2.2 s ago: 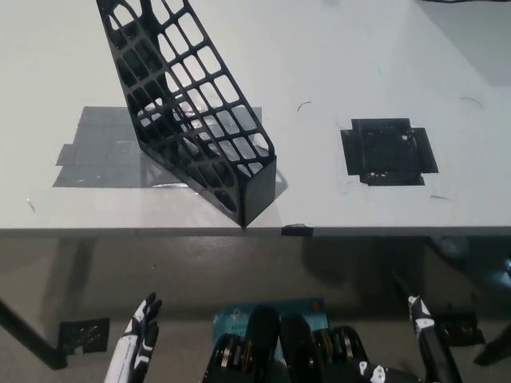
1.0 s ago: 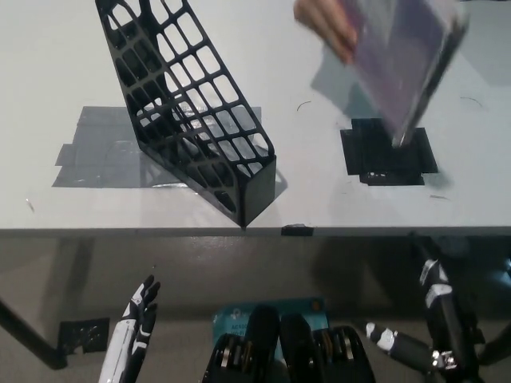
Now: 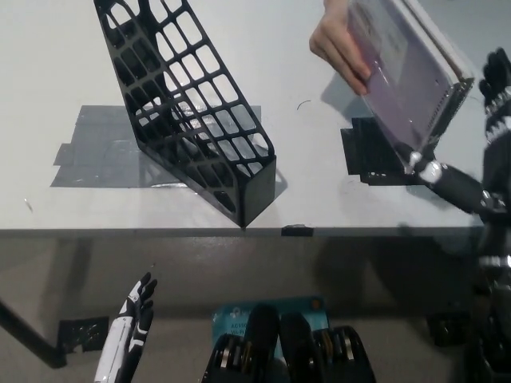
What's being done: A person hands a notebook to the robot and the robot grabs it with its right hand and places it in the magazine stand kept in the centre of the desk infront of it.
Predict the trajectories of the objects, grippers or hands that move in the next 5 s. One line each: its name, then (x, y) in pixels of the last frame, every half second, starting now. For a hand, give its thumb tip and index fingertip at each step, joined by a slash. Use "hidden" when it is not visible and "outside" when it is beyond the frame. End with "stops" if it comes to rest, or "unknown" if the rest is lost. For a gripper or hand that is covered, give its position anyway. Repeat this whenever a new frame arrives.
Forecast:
purple spiral notebook: (405, 62) (405, 65) (372, 52) (363, 60) (370, 67) (383, 33) (380, 2) (320, 3) (282, 6) (266, 5) (255, 7)
right robot hand: (396, 145)/(501, 49) (357, 99)/(445, 1) (341, 61)/(411, 4) (346, 71)/(395, 23) (360, 58)/(402, 27) (404, 25)/(442, 10) (424, 0)/(461, 0) (352, 0)/(392, 0) (310, 0)/(349, 0) (289, 0)/(328, 0) (274, 0)/(314, 0)
human hand: (383, 46)/(370, 77) (385, 48)/(373, 81) (346, 40)/(331, 70) (329, 41)/(311, 72) outside outside outside outside outside outside outside

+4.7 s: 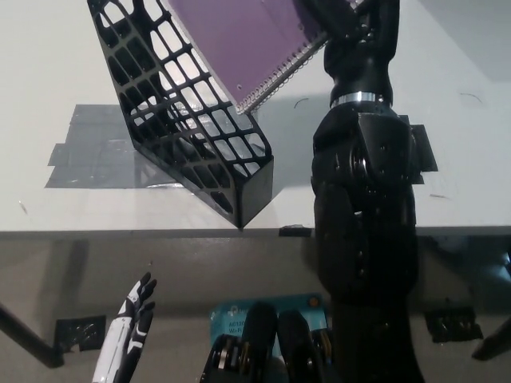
purple spiral notebook: (262, 4) (250, 9) (237, 16) (228, 23) (227, 28) (231, 48) (219, 75) (173, 103) (167, 105) stops
left robot hand: (153, 302)/(149, 273) (154, 299)/(150, 269) (155, 296)/(151, 266) (156, 291)/(152, 261) (158, 287)/(152, 256) (159, 286)/(152, 255) (159, 287)/(153, 254) (161, 288)/(154, 254) (162, 290)/(156, 257) (166, 293)/(160, 260) (183, 300)/(182, 270)
right robot hand: (283, 0)/(323, 0) (268, 0)/(308, 0) (253, 0)/(292, 0) (234, 0)/(275, 0) (230, 0)/(270, 0) (225, 12)/(264, 3) (213, 54)/(251, 16) (183, 96)/(224, 13) (189, 87)/(245, 0) (268, 83)/(346, 25) (317, 236)/(381, 149)

